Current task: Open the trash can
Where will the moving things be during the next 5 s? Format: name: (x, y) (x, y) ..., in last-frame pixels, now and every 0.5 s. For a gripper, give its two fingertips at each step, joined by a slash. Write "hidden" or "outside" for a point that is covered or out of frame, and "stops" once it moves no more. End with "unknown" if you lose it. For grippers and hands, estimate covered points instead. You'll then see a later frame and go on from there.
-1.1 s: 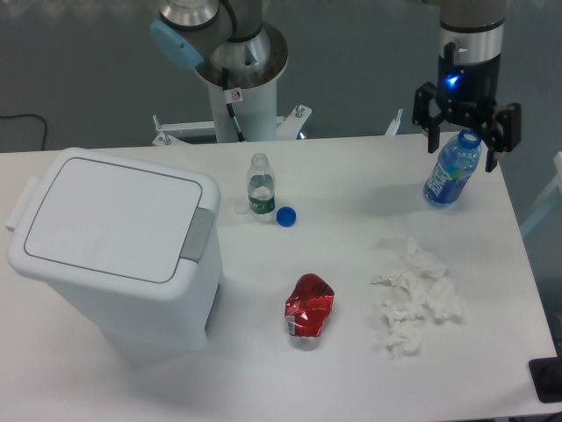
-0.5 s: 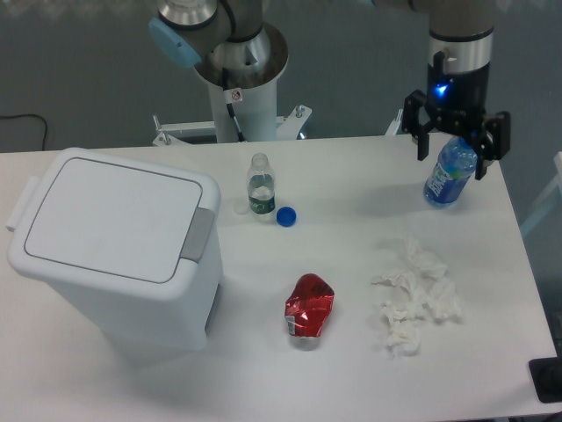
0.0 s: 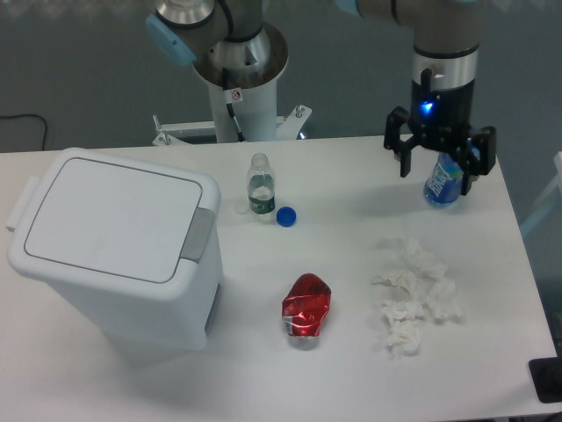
gripper: (465, 190)/(409, 174) (428, 216)/(366, 206) (369, 236)/(303, 226) (319, 244)/(252, 234) (291, 247)/(225, 236) (278, 249)/(212, 237) (272, 251)/(208, 238) (266, 252)/(202, 239) stops

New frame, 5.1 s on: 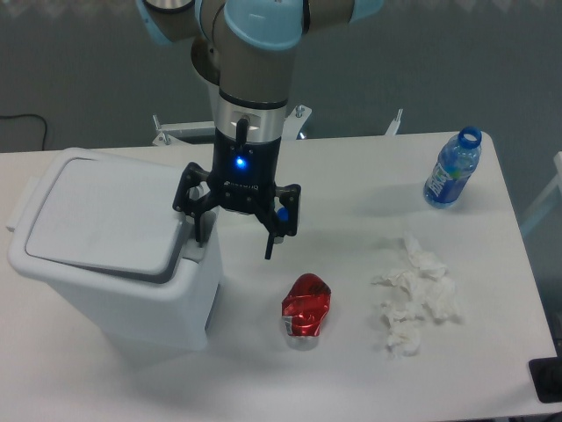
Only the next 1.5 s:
white trash can lid: (109, 215) (76, 194) (36, 169) (36, 169)
gripper: (266, 254)/(203, 241) (266, 255)/(203, 241) (296, 247)/(228, 232) (341, 240)/(274, 226)

